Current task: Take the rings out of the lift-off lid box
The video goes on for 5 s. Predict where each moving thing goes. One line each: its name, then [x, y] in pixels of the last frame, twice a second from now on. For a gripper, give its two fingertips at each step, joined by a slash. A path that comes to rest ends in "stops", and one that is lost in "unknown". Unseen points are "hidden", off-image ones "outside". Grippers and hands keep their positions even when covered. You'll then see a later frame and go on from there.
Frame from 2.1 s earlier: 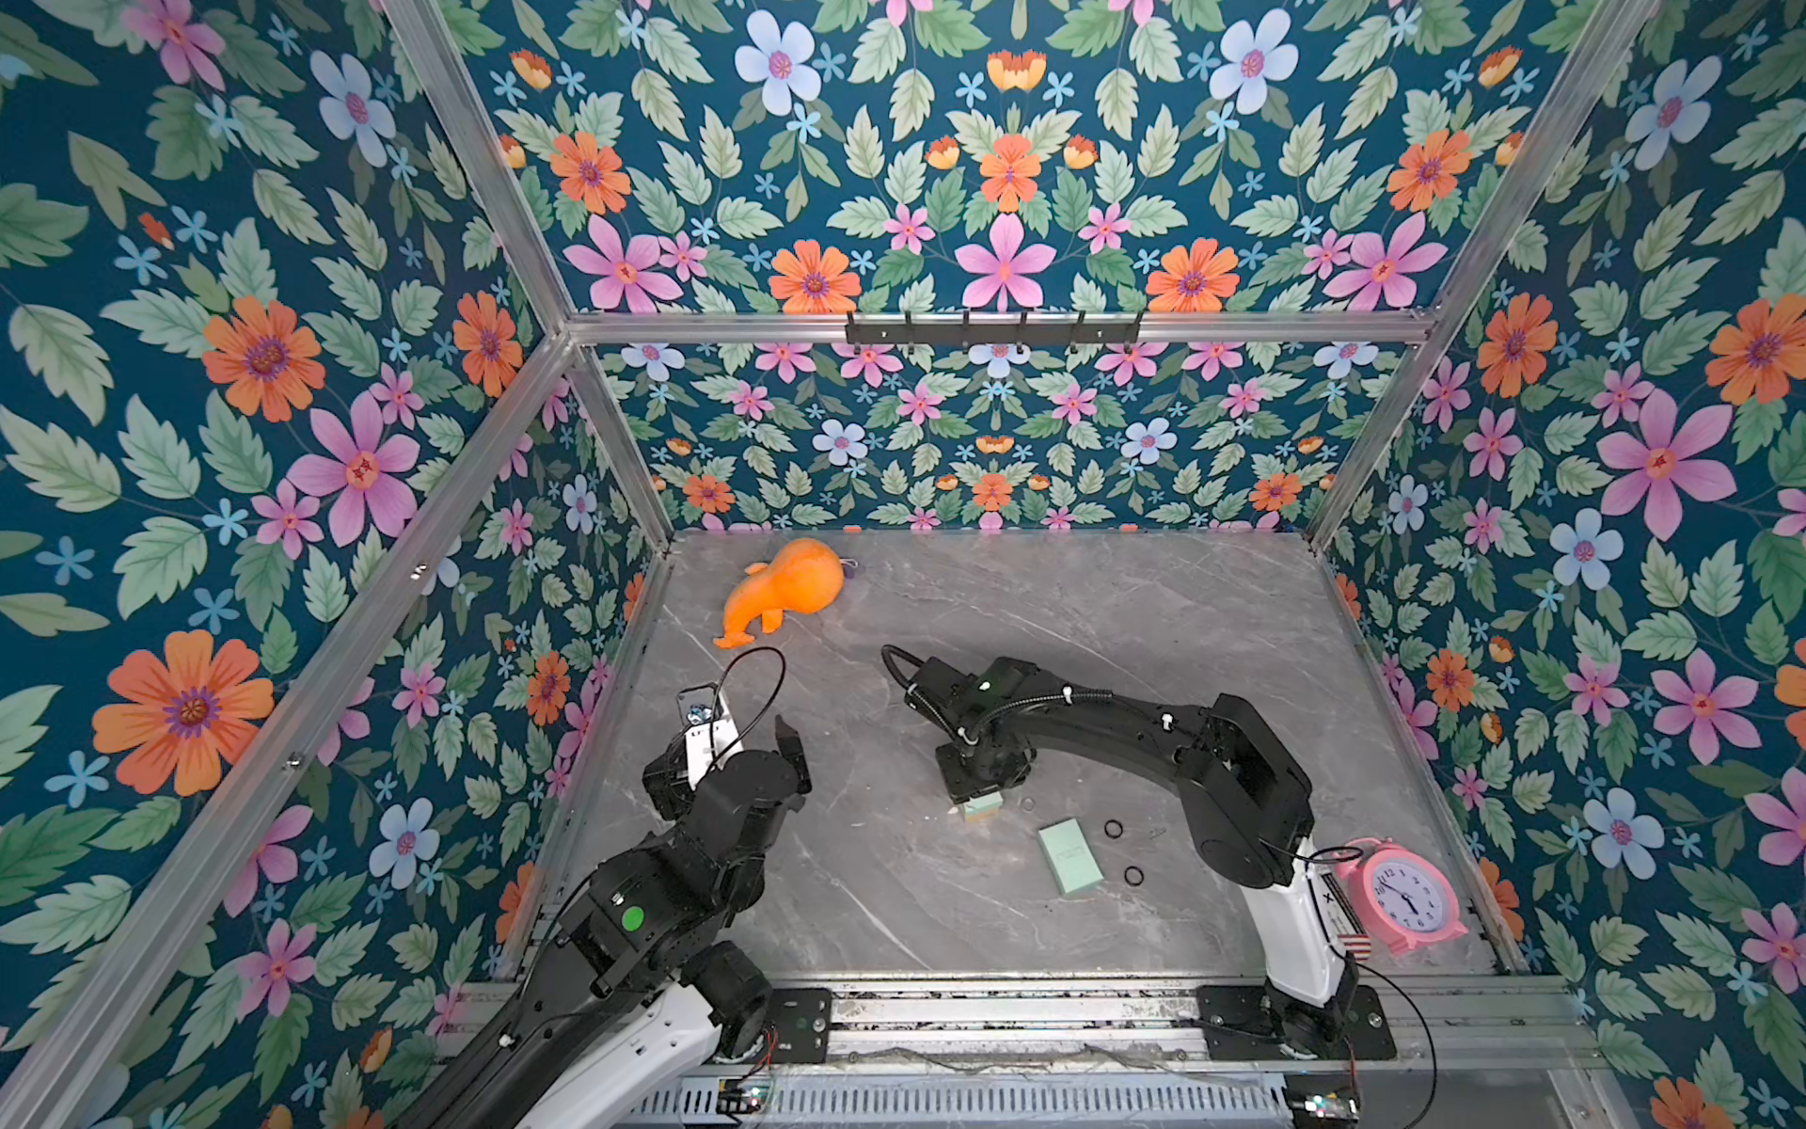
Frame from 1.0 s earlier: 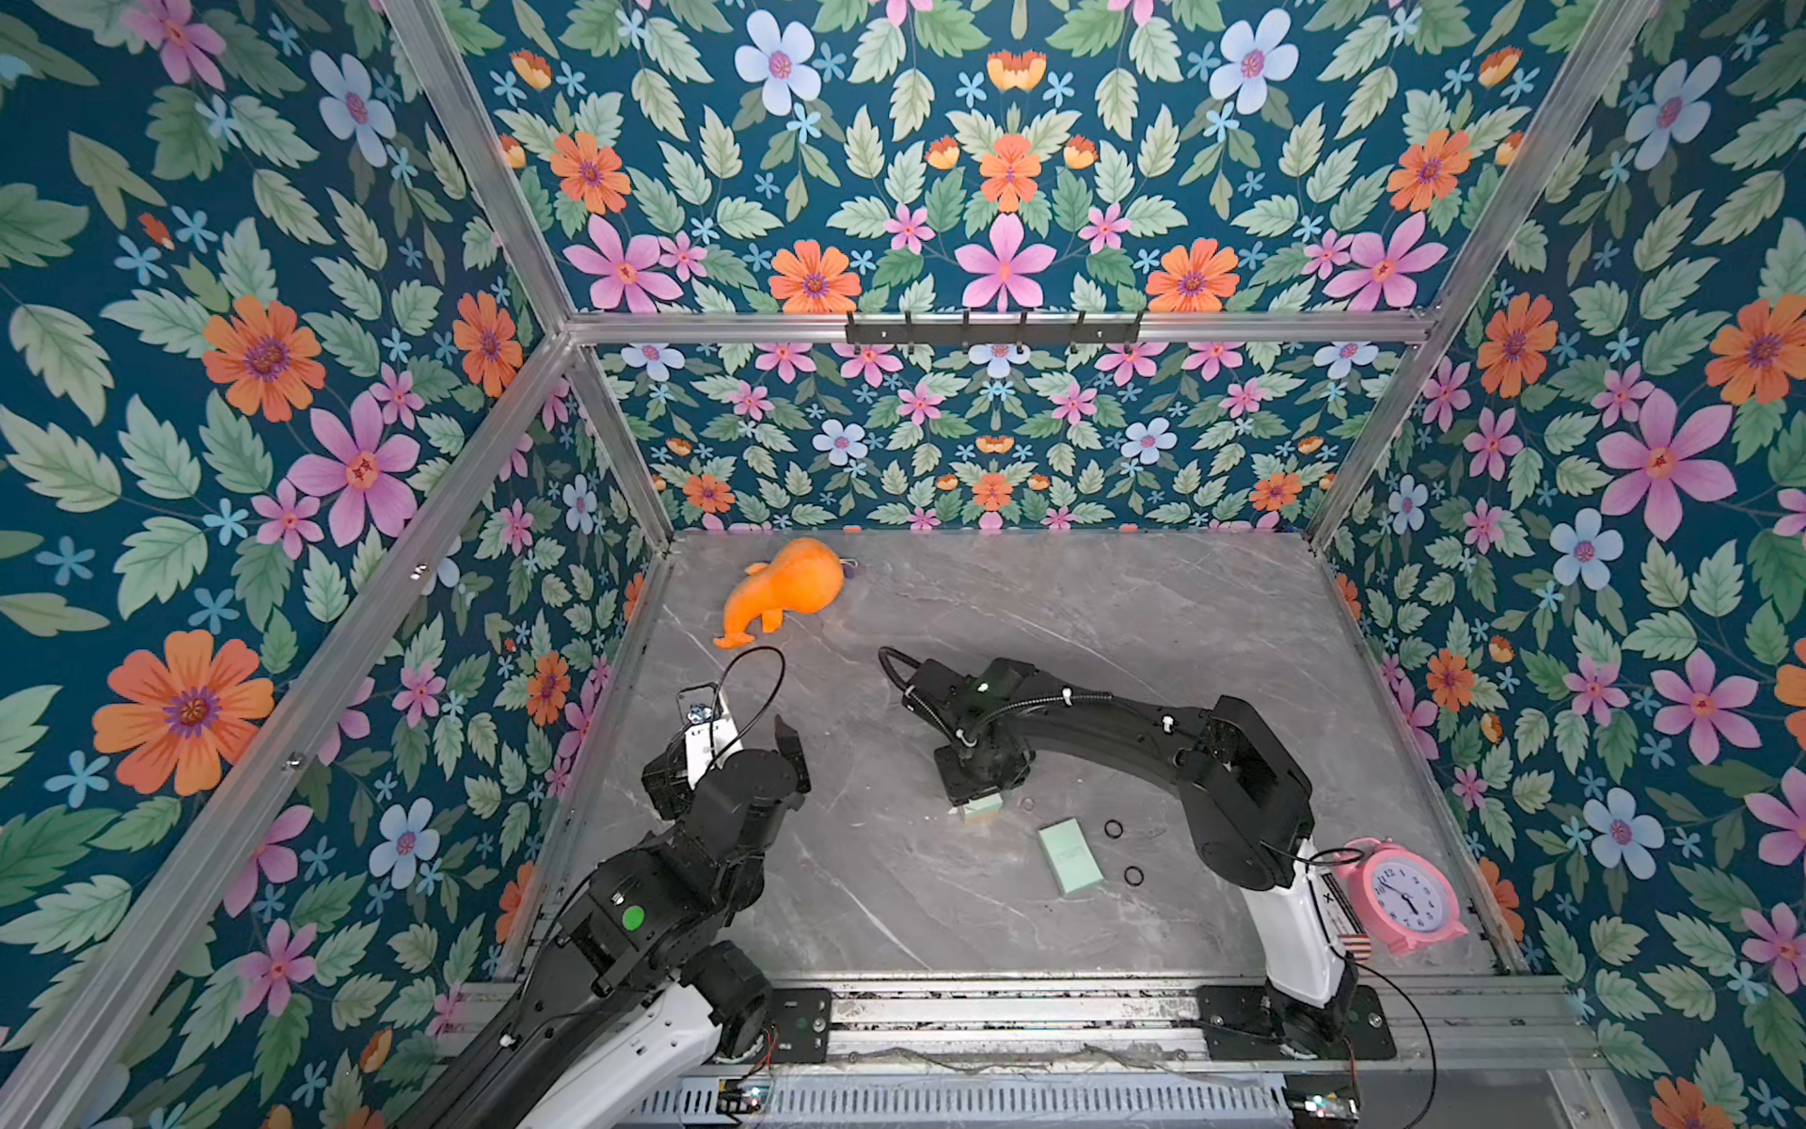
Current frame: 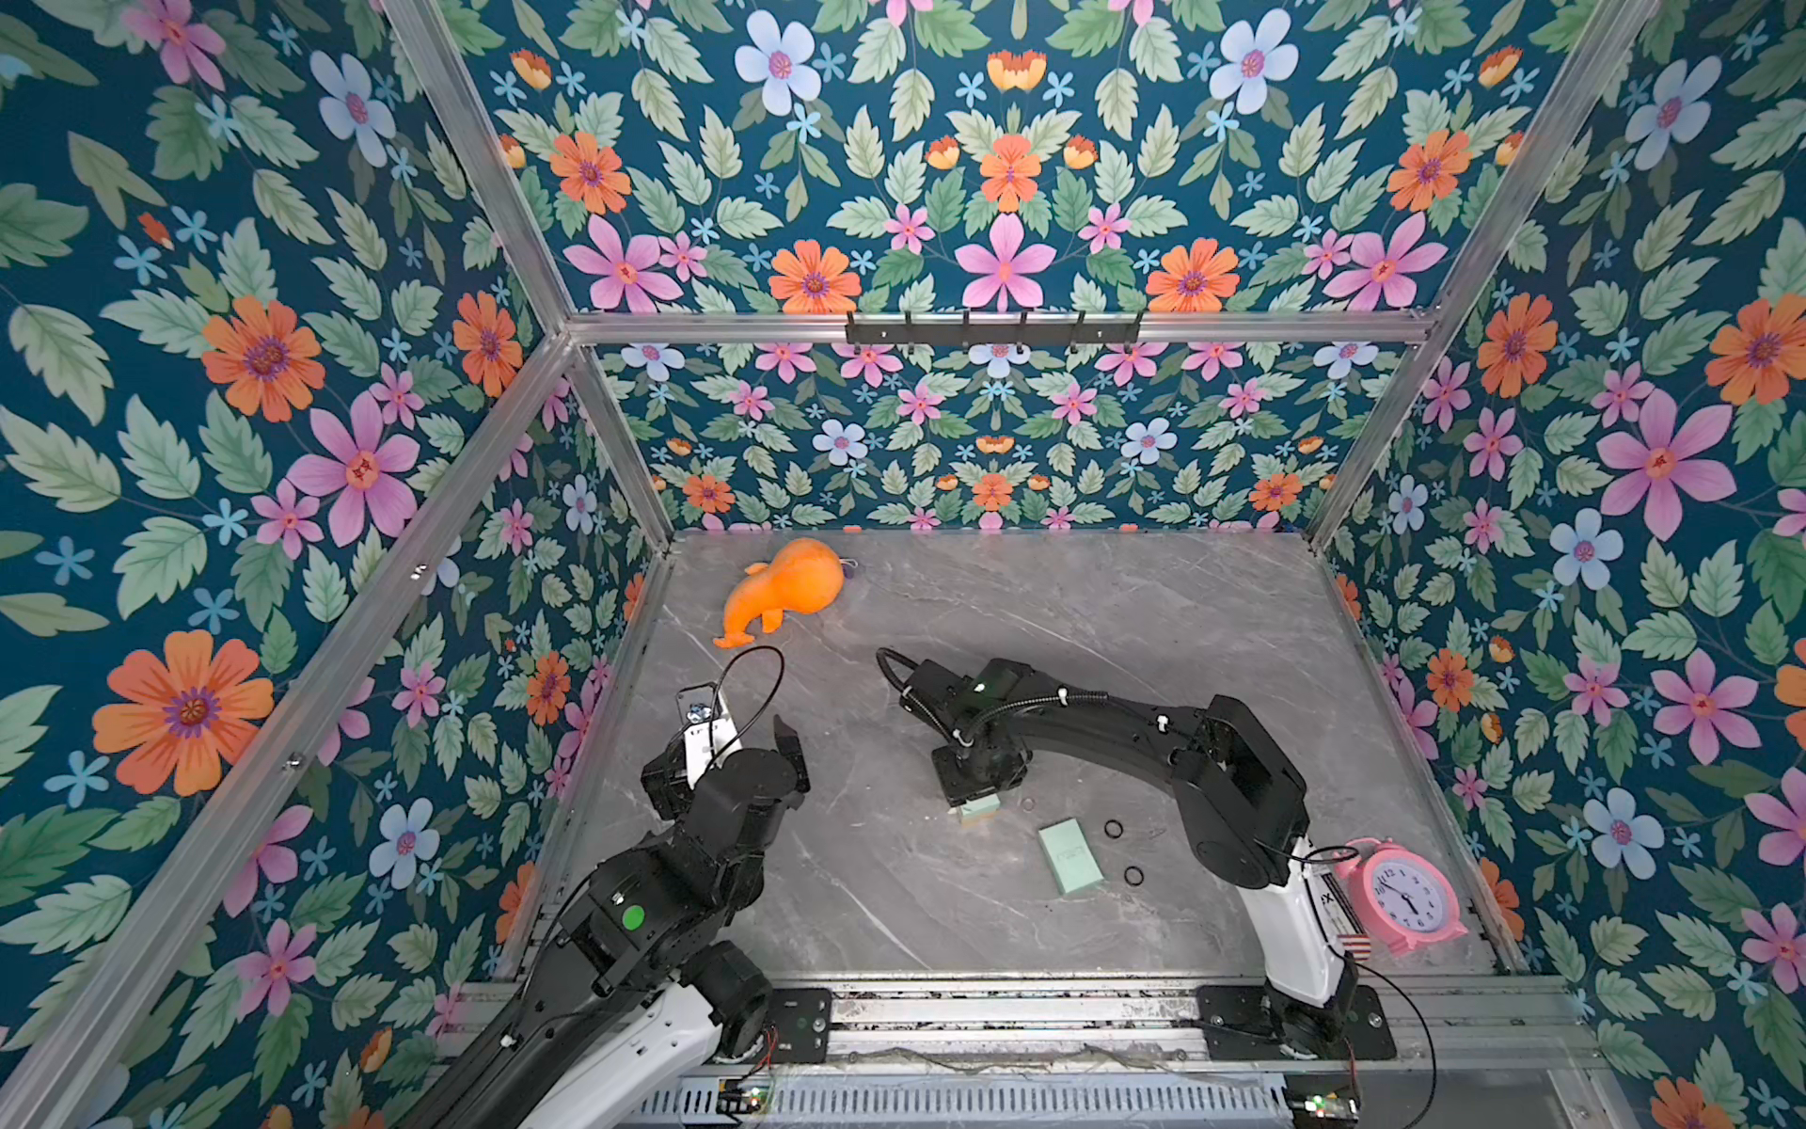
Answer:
robot's left gripper: [690, 742]/[781, 722] [690, 742]/[781, 722] [690, 742]/[781, 722] [689, 742]/[780, 722] [693, 741]/[783, 721] [749, 713]/[834, 709] [768, 707]/[848, 706] [721, 707]/[795, 690] [710, 704]/[782, 686] [710, 704]/[780, 688] [710, 688]/[779, 673]
robot's right gripper: [957, 795]/[990, 784] [952, 794]/[989, 781] [951, 797]/[990, 783] [955, 798]/[975, 791] [952, 797]/[974, 790] [998, 727]/[1067, 704] [1166, 714]/[1239, 721] [1209, 710]/[1286, 718] [1197, 697]/[1269, 703] [1210, 690]/[1279, 700] [1214, 687]/[1284, 700]

